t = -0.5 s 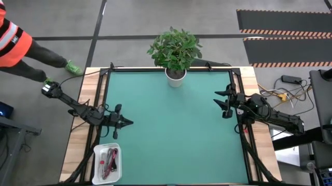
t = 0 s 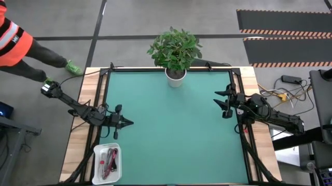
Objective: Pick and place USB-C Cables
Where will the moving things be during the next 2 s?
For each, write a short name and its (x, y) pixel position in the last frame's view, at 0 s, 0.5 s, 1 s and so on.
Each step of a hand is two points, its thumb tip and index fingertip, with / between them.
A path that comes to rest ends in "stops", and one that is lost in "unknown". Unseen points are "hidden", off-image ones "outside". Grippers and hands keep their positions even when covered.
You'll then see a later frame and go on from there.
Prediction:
hand on the left: outside outside (1, 30)/(4, 38) (5, 32)/(11, 39) (13, 34)/(22, 41)

